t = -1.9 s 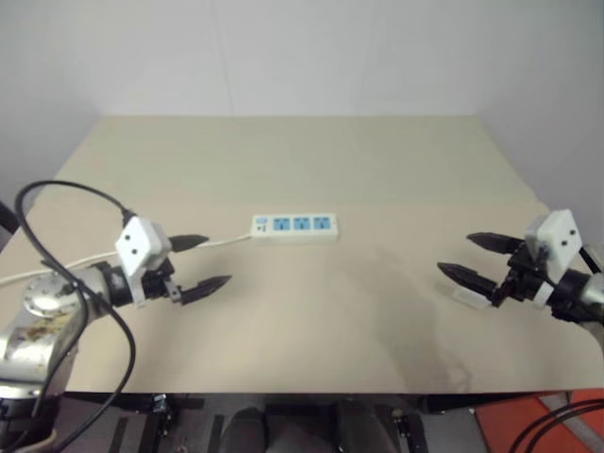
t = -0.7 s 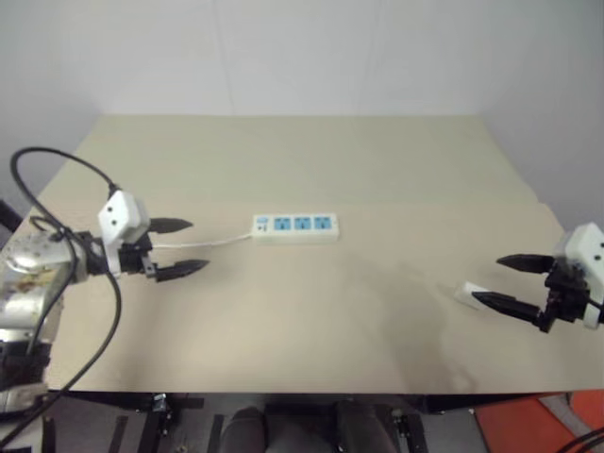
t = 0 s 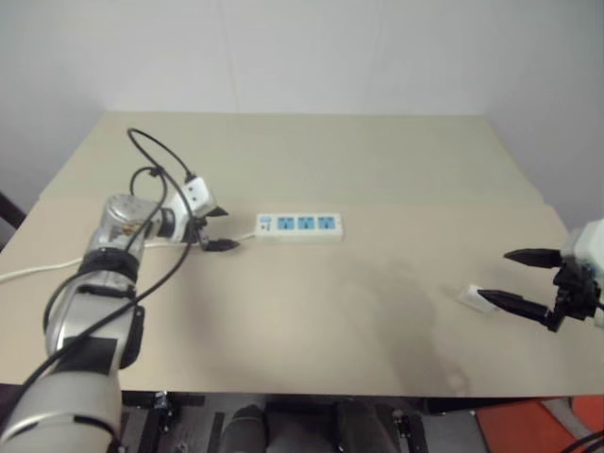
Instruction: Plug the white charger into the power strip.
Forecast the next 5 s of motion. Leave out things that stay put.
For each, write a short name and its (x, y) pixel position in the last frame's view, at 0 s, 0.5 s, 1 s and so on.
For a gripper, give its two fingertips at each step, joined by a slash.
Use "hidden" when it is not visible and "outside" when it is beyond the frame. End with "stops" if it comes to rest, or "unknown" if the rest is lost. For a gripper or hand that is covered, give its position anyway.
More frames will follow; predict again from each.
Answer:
white power strip with blue sockets: (296, 228) (296, 228) (306, 229) (334, 282) (327, 287) (327, 287) (327, 287) (325, 285) (326, 288) (323, 293) (324, 293)
left gripper: (228, 213)/(241, 244) (234, 237)/(239, 248) (244, 252)/(247, 258) (264, 305)/(266, 311) (257, 289)/(258, 304) (260, 263)/(261, 297) (290, 261)/(289, 299) (301, 267)/(301, 305) (296, 270)/(299, 305) (293, 274)/(295, 310) (295, 274)/(297, 310)
right gripper: (503, 256)/(477, 291) (504, 256)/(476, 292) (502, 254)/(475, 288) (494, 252)/(468, 288) (488, 251)/(463, 287) (489, 255)/(464, 290) (492, 250)/(466, 285) (491, 248)/(464, 284) (493, 241)/(465, 277) (494, 238)/(468, 273) (491, 244)/(474, 277)

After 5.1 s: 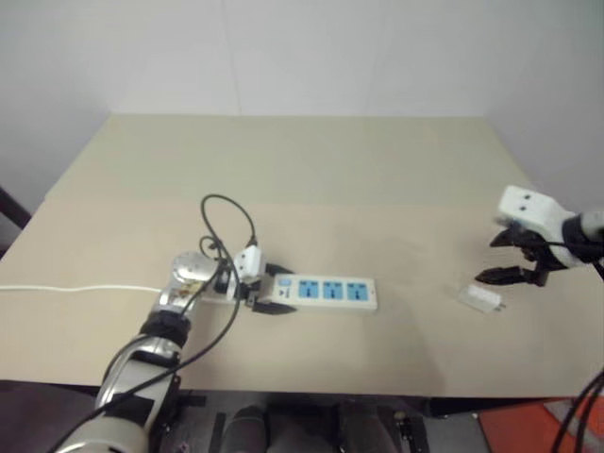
white charger: (479, 299) (479, 299) (479, 299) (479, 299) (453, 292) (387, 277) (322, 262) (302, 265) (298, 269) (295, 273) (293, 271)
right gripper: (490, 245)/(475, 278) (484, 271)/(471, 301) (470, 280)/(458, 308) (473, 283)/(460, 307) (445, 277)/(434, 296) (381, 263)/(371, 281) (317, 250)/(308, 266) (297, 253)/(288, 269) (293, 258)/(284, 274) (290, 260)/(281, 276) (288, 260)/(280, 275)

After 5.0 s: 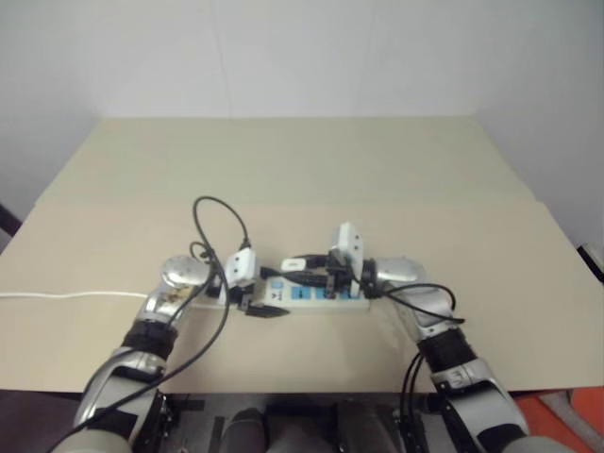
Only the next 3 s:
white charger: (293, 271) (307, 276) (301, 279) stops
left gripper: (287, 276)/(291, 312) (292, 277)/(295, 314) (287, 277)/(290, 314) (285, 278)/(288, 315) (284, 277)/(287, 315) (285, 274)/(286, 313) (278, 266)/(277, 308)
right gripper: (288, 260)/(280, 275) (303, 263)/(294, 281) (297, 266)/(289, 284) (294, 267)/(287, 285) (311, 263)/(305, 287) (349, 254)/(342, 281) (384, 243)/(377, 273)

